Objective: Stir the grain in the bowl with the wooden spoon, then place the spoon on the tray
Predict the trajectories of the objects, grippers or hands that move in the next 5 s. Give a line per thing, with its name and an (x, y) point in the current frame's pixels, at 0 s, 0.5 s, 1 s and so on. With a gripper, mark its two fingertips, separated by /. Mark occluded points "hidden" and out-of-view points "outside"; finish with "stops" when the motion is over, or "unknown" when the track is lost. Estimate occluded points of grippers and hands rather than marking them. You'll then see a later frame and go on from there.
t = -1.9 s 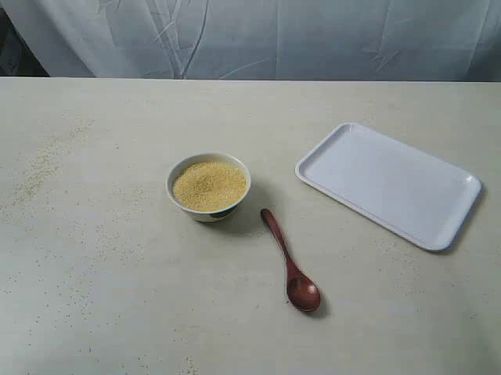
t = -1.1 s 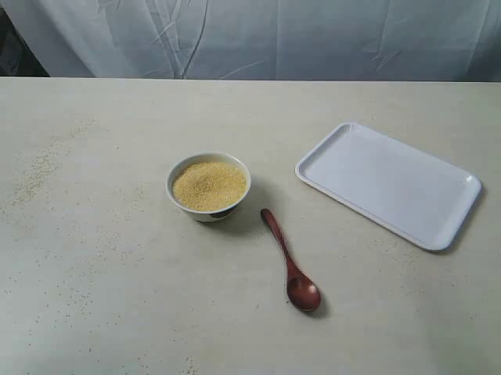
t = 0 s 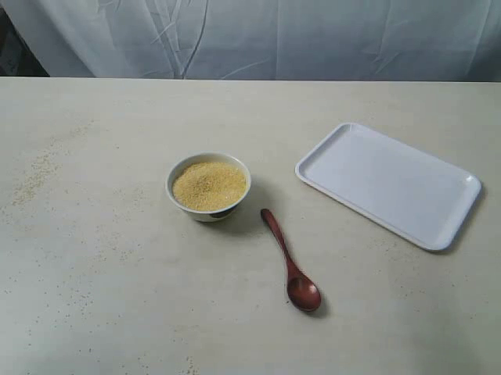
dark red wooden spoon: (291, 265) (291, 265) (291, 265) (291, 265) (274, 221) (213, 146) (215, 170) stops
robot's right gripper: outside (447, 227)/(447, 227) (296, 217)/(301, 216) (268, 235)/(290, 227) (273, 232)/(281, 228) (223, 109)/(231, 114) (212, 133)/(238, 146) (313, 129)/(313, 128) (341, 16)/(341, 16) (282, 94)/(283, 96) (244, 109)/(258, 126)

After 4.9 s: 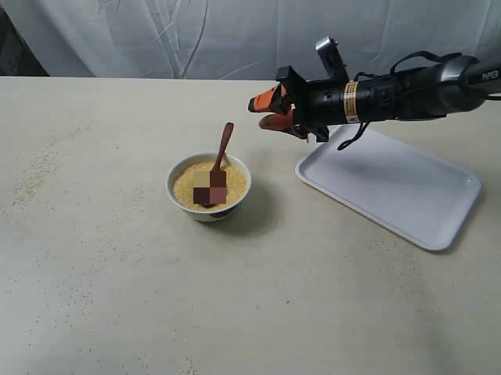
dark red wooden spoon: (215, 170) (219, 153) (223, 136) (223, 123) (208, 127) (195, 132) (191, 137) (187, 142) (164, 159) (187, 124) (183, 130)
robot's right gripper: (249, 106)/(264, 123) (224, 128)/(238, 143) (223, 121)/(226, 125) (201, 40)/(204, 41) (147, 118)/(150, 115) (157, 111)/(161, 108) (151, 88)/(156, 86) (142, 105)/(146, 102) (115, 119)/(120, 116) (139, 88)/(144, 85) (138, 119)/(143, 116)

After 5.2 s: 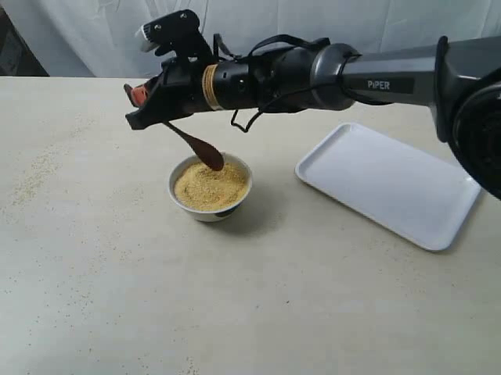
dark red wooden spoon: (181, 133) (180, 148) (185, 131) (223, 124) (306, 147) (389, 170) stops
robot's right gripper: (133, 98)/(137, 94) (139, 124)/(143, 121) (134, 89)/(139, 86) (197, 36)/(201, 38) (345, 113)/(347, 116) (356, 123)/(369, 131) (370, 72)/(372, 73) outside (464, 120)/(464, 120) outside outside

